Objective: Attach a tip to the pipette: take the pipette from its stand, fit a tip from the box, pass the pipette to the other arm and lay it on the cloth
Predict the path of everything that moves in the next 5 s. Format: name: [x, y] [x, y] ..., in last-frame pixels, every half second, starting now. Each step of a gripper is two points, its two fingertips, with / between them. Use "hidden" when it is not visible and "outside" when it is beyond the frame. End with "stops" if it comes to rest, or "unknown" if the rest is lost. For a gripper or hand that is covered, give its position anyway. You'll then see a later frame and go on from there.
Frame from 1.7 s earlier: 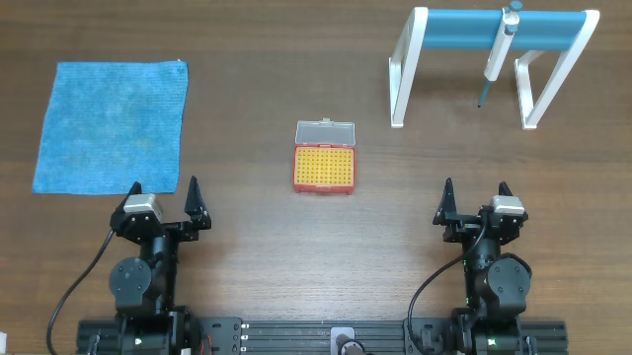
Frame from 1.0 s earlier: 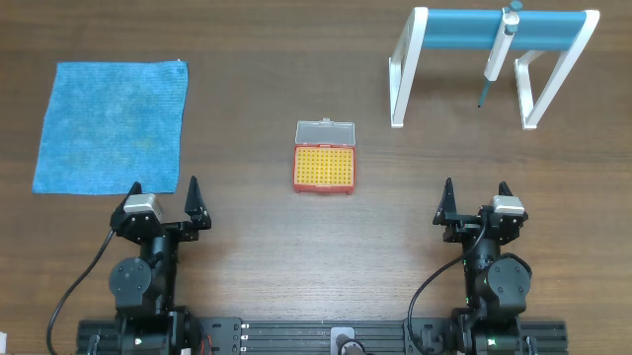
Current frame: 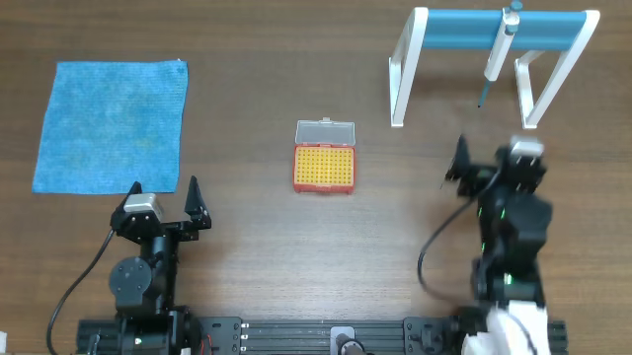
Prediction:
white and blue pipette: [501, 47] [501, 47] [501, 47] [504, 42] [456, 67] [349, 123] [331, 118] [328, 123] [326, 127] stops
robot's right gripper: [463, 136]/[515, 143] [464, 64]/[513, 66] [468, 55]/[515, 56] [489, 55]/[495, 55] [418, 73]/[424, 70] [318, 135]/[322, 131] [316, 122]/[321, 119] [315, 127]/[319, 123] [315, 132]/[319, 128] stops

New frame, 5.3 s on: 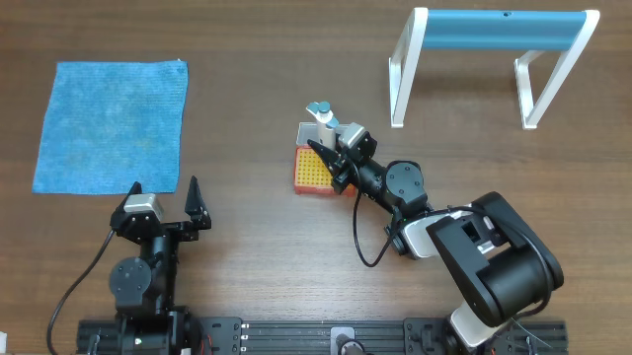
white and blue pipette: [326, 134] [305, 110] [293, 111] [292, 109] [282, 130] [283, 133] [260, 125] [198, 107] [136, 90] [103, 92] [106, 103]
yellow pipette tip: hidden [324, 179] [313, 197] [306, 198] [302, 227] [303, 234] [305, 237] hidden hidden hidden hidden
robot's left gripper: [139, 179]/[191, 174] [139, 179]/[191, 174] [139, 179]/[191, 174] [233, 191]/[222, 191] [251, 116]/[247, 130] [292, 112]/[291, 114] [224, 93]/[224, 90] [150, 159]/[155, 154] [66, 63]/[75, 62] [102, 75]/[110, 77] [108, 76]/[116, 76]
robot's right gripper: [313, 137]/[317, 133] [294, 129]/[298, 124] [281, 135]/[285, 130] [278, 138]/[281, 134] [268, 161]/[271, 157] [267, 167]/[269, 164] [344, 137]/[356, 123] [420, 127]/[462, 136] [435, 127]/[479, 140] [438, 126]/[479, 144] [436, 126]/[477, 145]

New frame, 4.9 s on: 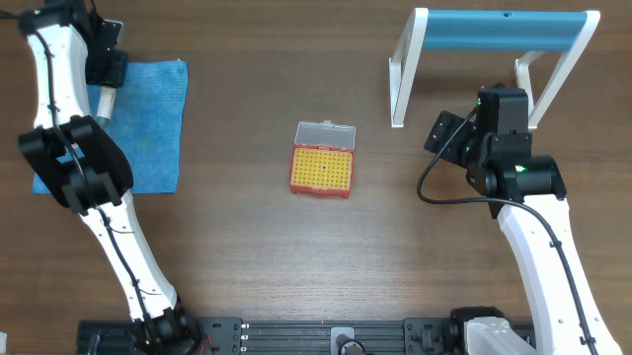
white and blue pipette: [107, 100] [105, 114] stops
robot's left gripper: [108, 72]/[116, 73] [105, 87]/[112, 86] [60, 59]/[106, 57] [70, 122]/[136, 131] [149, 193]/[202, 208] [183, 221]/[223, 226] [141, 179]/[185, 173] stops
robot's right gripper: [437, 126]/[478, 145] [435, 126]/[476, 145] [437, 103]/[477, 122] [446, 137]/[511, 124] [445, 189]/[504, 182] [437, 245]/[485, 235] [437, 245]/[486, 235] [437, 245]/[486, 235] [431, 187]/[485, 176] [445, 184]/[498, 180] [445, 184]/[498, 180]

